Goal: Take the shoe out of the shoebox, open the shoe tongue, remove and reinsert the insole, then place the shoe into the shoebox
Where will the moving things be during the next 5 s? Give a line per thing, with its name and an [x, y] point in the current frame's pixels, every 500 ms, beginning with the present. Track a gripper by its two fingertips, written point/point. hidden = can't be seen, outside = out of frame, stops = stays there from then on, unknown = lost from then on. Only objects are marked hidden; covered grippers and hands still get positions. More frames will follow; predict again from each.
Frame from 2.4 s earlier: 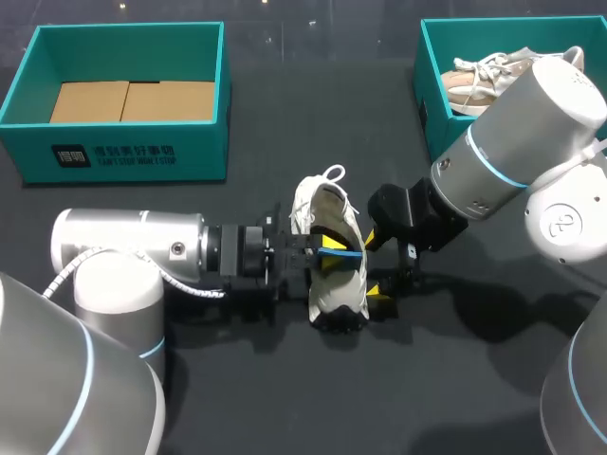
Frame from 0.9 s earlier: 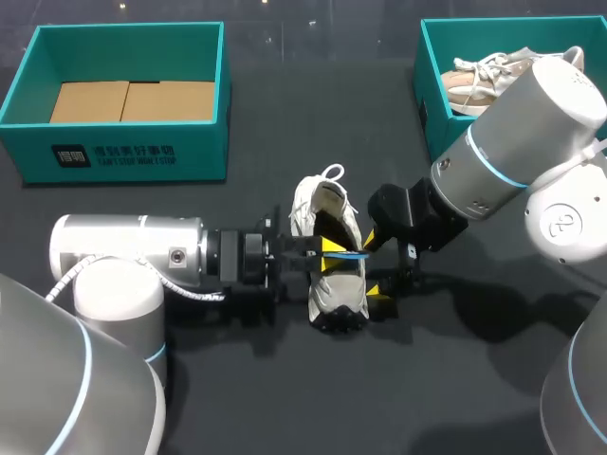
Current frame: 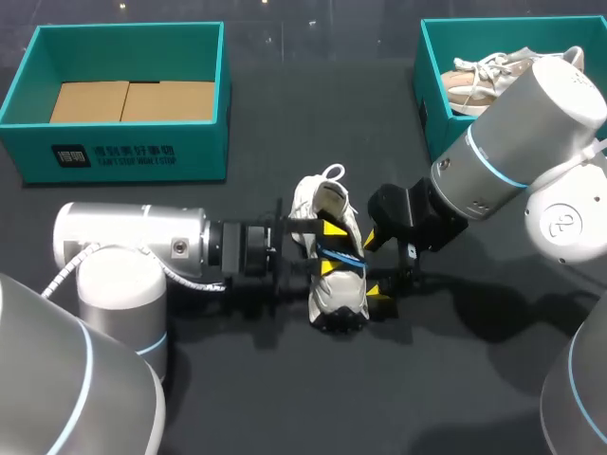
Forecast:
robot's left gripper: [345, 238]/[344, 261] [342, 257]/[341, 260] [340, 253]/[340, 257] [346, 249]/[345, 264] [344, 259]/[344, 262] [342, 243]/[338, 265] [333, 241]/[327, 264] [315, 244]/[306, 266] [275, 221]/[263, 241] [239, 208]/[239, 208] [258, 202]/[258, 202]
robot's right gripper: [371, 297]/[368, 255] [371, 297]/[368, 255] [371, 297]/[368, 255] [371, 297]/[368, 255] [371, 297]/[368, 255] [371, 297]/[368, 255] [376, 296]/[374, 254] [413, 294]/[411, 251] [430, 293]/[427, 249] stops

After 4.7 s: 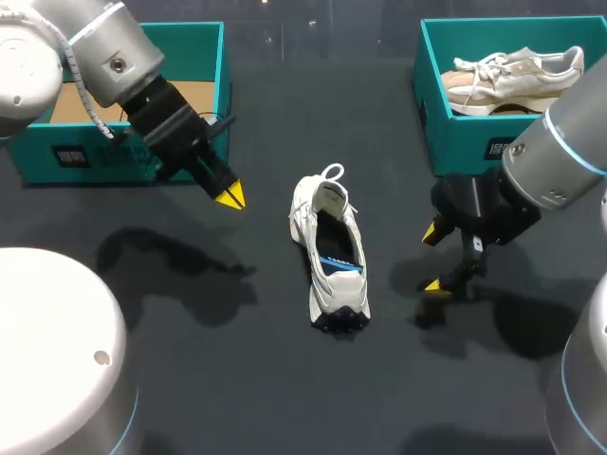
robot's left gripper: [240, 207]/[240, 207] [265, 201]/[265, 201] [292, 218]/[292, 218] [318, 235]/[317, 235] [330, 257]/[330, 257] [348, 276]/[348, 276] [336, 276]/[336, 276] [342, 279]/[342, 279] [328, 287]/[328, 287] [339, 287]/[339, 287] [343, 288]/[343, 288]

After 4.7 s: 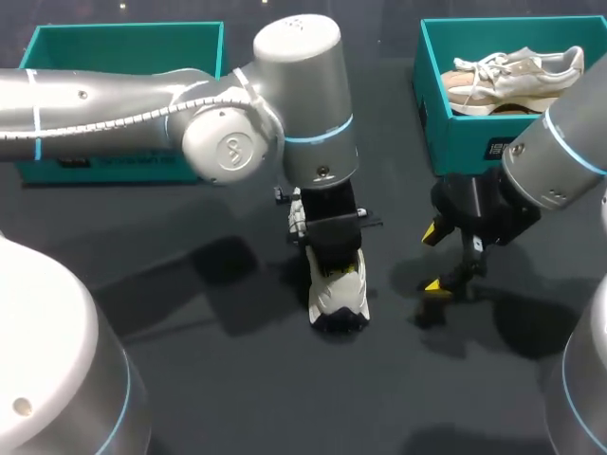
robot's left gripper: [344, 280]/[343, 280] [338, 298]/[338, 298] [340, 278]/[340, 278] [324, 287]/[324, 287] [339, 281]/[339, 281] [339, 290]/[339, 290] [336, 292]/[336, 292] [340, 259]/[340, 259] [340, 254]/[335, 255] [355, 249]/[312, 254] [357, 240]/[306, 243]

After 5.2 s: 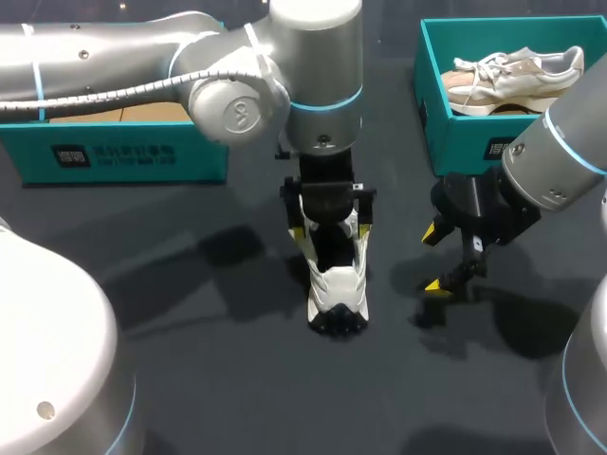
robot's left gripper: [356, 234]/[305, 236] [355, 211]/[311, 214] [352, 183]/[321, 186] [342, 179]/[324, 181] [334, 214]/[322, 215] [339, 227]/[328, 228] [331, 235]/[322, 235] [337, 238]/[327, 238] [344, 220]/[309, 227] [354, 215]/[298, 229] [346, 219]/[300, 250]

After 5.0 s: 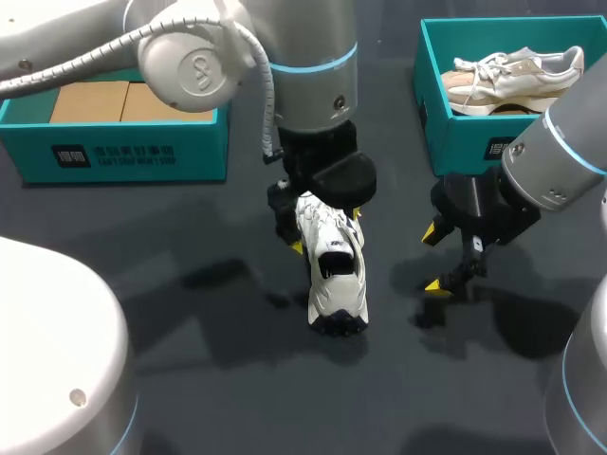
white sneaker with black sole: [332, 255] [332, 255] [332, 255] [332, 255] [332, 255] [331, 254] [327, 249] [323, 244] [324, 230] [319, 185] [294, 120]
robot's left gripper: [346, 219]/[300, 250] [342, 237]/[310, 278] [339, 245]/[315, 291] [344, 257]/[332, 307] [346, 267]/[345, 316] [341, 285]/[344, 327] [339, 297]/[342, 325] [339, 309]/[340, 320] [337, 305]/[337, 311] [326, 261]/[325, 266] [300, 198]/[299, 203]

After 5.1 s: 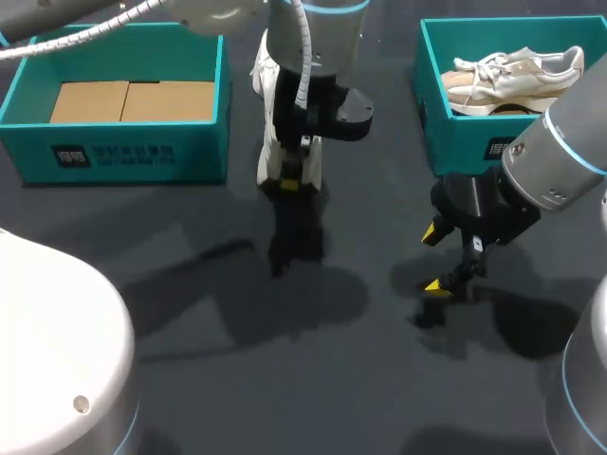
white sneaker with black sole: [287, 106] [283, 95] [266, 64] [214, 21] hidden hidden hidden hidden hidden hidden hidden
robot's left gripper: [290, 182]/[289, 187] [285, 170]/[284, 175] [269, 134]/[268, 138] [216, 61]/[215, 65] [156, 32]/[155, 35] [97, 12]/[95, 16] [94, 14]/[92, 17] [63, 3]/[59, 6] outside outside outside

